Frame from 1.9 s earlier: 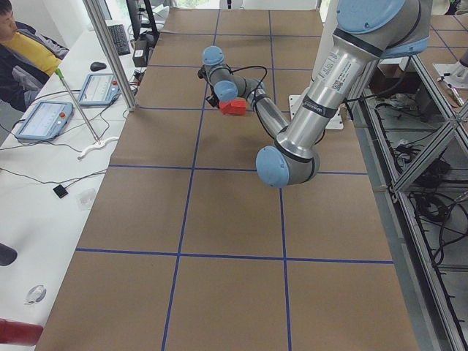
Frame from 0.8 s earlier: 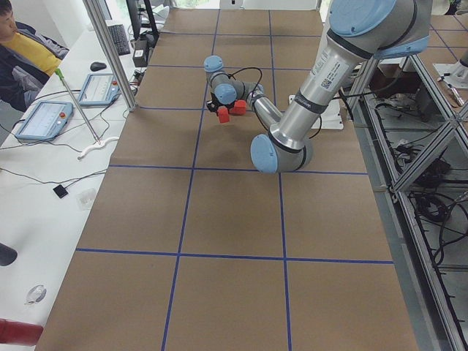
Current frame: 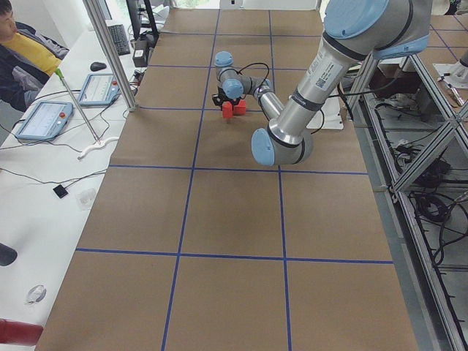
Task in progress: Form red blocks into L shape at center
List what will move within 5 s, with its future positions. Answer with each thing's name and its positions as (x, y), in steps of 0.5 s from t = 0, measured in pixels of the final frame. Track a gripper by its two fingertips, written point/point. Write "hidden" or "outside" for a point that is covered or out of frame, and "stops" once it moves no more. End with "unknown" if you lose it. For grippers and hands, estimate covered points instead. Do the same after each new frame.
robot's left gripper: (223, 110)/(232, 110) (226, 112)/(236, 112) (227, 110)/(236, 110) (227, 111)/(236, 111) (227, 111)/(236, 111) (228, 111)/(237, 111) (228, 111)/(237, 111) (227, 111)/(237, 110) (225, 111)/(241, 110) (227, 105)/(243, 103) (201, 133)/(218, 127)

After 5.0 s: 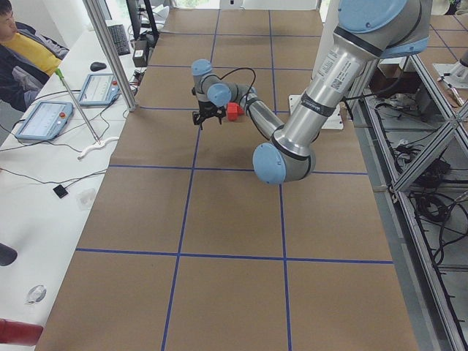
robot's left gripper: (201, 132)/(218, 127) (180, 199)/(194, 183) (185, 252)/(195, 229) (187, 257)/(197, 233) (187, 256)/(197, 232) (187, 254)/(197, 230) (191, 252)/(200, 228) (195, 254)/(203, 230) (199, 257)/(207, 232) stops

